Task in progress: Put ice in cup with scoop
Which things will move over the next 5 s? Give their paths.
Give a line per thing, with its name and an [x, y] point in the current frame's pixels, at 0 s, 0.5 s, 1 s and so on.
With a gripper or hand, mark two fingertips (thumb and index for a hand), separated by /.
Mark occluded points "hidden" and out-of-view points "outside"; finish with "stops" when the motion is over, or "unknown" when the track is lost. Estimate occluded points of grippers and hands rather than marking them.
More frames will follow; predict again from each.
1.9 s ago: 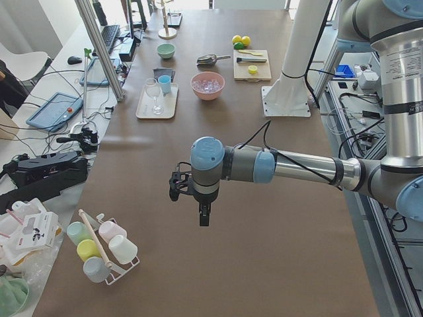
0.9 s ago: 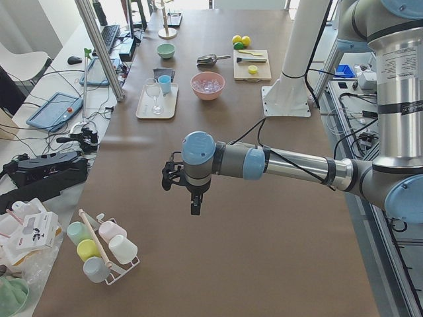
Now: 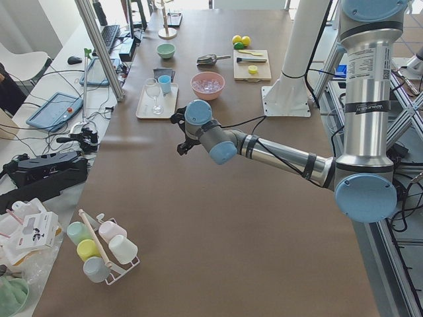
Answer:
robot's left gripper: [185, 152]/[201, 141] [192, 131]/[210, 126] [199, 117]/[216, 117] [198, 111]/[214, 112] [201, 111]/[217, 113] [207, 109]/[223, 111] [212, 109]/[227, 110] [209, 103]/[224, 103] [209, 101]/[224, 101] [204, 98]/[219, 98] [204, 98]/[219, 98]
robot's right gripper: [207, 5]/outside [207, 6]/[206, 0] [207, 11]/[206, 5] [206, 21]/[206, 15] [210, 36]/[211, 30] [218, 51]/[218, 44] [222, 59]/[221, 51] [224, 62]/[223, 55] [223, 64]/[223, 56] [224, 64]/[223, 57] [223, 63]/[223, 61]

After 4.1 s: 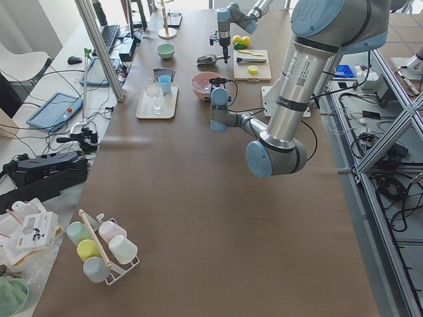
metal scoop: [210, 59] [210, 59] [210, 59] [209, 59] [205, 51] [200, 44] [197, 40] [196, 39] [202, 41] [209, 45] [216, 49]
robot's left gripper: [208, 100]/[223, 100] [204, 98]/[219, 98] [204, 98]/[218, 98] [203, 100]/[218, 100] [203, 101]/[217, 101] [202, 102]/[217, 102] [201, 105]/[216, 105] [201, 104]/[216, 104] stops
robot's right gripper: [223, 64]/[223, 57] [224, 64]/[223, 58] [223, 63]/[223, 61] [223, 63]/[224, 61] [225, 59]/[225, 57] [217, 46]/[216, 45] [211, 38]/[209, 36] [208, 34]/[206, 33] [212, 31]/[210, 30] [220, 31]/[217, 30] [230, 32]/[227, 31]

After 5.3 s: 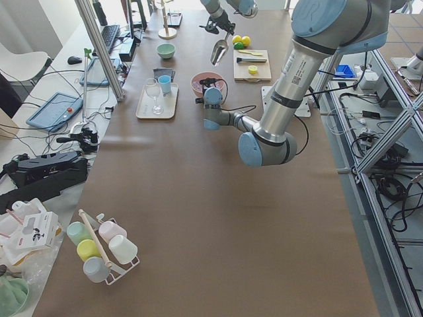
metal scoop: [220, 51] [218, 55] [217, 58] [220, 62] [219, 65] [217, 68] [216, 71] [215, 74] stops
robot's right gripper: [231, 35]/[229, 34] [231, 39]/[228, 38] [231, 44]/[229, 42] [232, 46]/[230, 45] [232, 48]/[229, 47] [231, 50]/[228, 49] [227, 55]/[224, 54] [224, 59]/[221, 58] [222, 62]/[220, 61] stops

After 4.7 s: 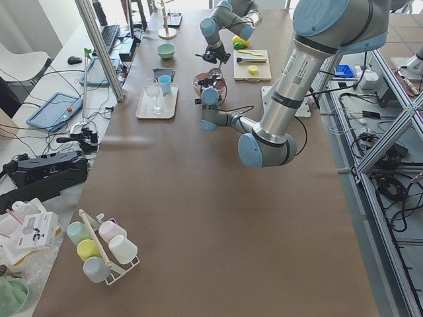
robot's right gripper: [223, 63]/[220, 63] [221, 65]/[218, 64] [219, 69]/[216, 68] [218, 72]/[215, 72] [217, 74]/[214, 74] [220, 74]/[216, 74] [222, 74]/[219, 74] [224, 74]/[221, 74] [224, 71]/[221, 72] [222, 68]/[219, 69] [221, 62]/[218, 62]

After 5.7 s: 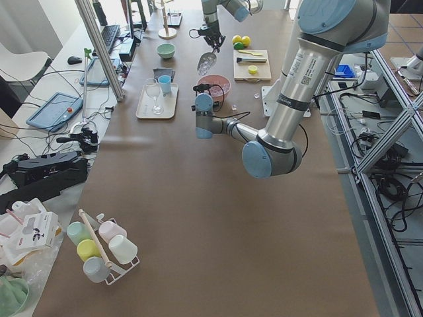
metal scoop: [208, 62] [201, 55] [195, 48] [189, 45] [184, 49] [179, 53] [177, 56] [177, 60] [177, 63] stops
robot's left gripper: [198, 108]/[213, 106] [201, 109]/[216, 107] [209, 111]/[225, 108] [213, 118]/[229, 113] [204, 131]/[220, 123] [194, 153]/[209, 141] [193, 187]/[202, 169] [202, 216]/[205, 193] [207, 227]/[207, 204] stops
robot's right gripper: [216, 53]/[213, 53] [212, 48]/[210, 47] [211, 44]/[209, 43] [206, 44]/[205, 43] [204, 47]/[203, 45] [199, 50]/[198, 48] [194, 55]/[193, 53] [194, 58]/[194, 57] stops

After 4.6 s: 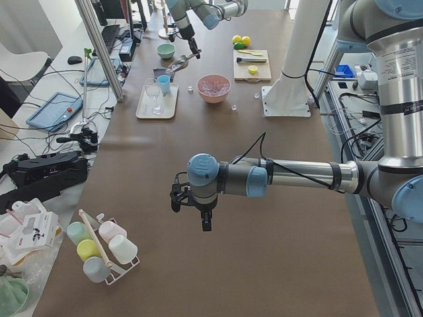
metal scoop: [179, 63] [179, 62] [179, 61] [179, 59] [189, 55] [200, 50] [207, 48] [207, 53] [207, 57] [206, 59] [206, 61]
clear stemmed glass: hidden hidden hidden [64, 26] [68, 31] [73, 36] [75, 39] stops
human hand: outside outside outside [70, 30]/[73, 34] [74, 35]/[77, 39] [77, 40]/[81, 44] [78, 40]/[81, 45] [70, 30]/[74, 35] [63, 20]/[66, 25] outside outside
robot's right gripper: [197, 59]/[197, 57] [194, 58]/[194, 56] [193, 57]/[194, 56] [197, 54]/[197, 53] [209, 45]/[208, 44] [220, 43]/[220, 42] [224, 49]/[224, 48] [225, 56]/[225, 54] [222, 62]/[222, 60] [221, 64]/[220, 62] [220, 65]/[219, 64]

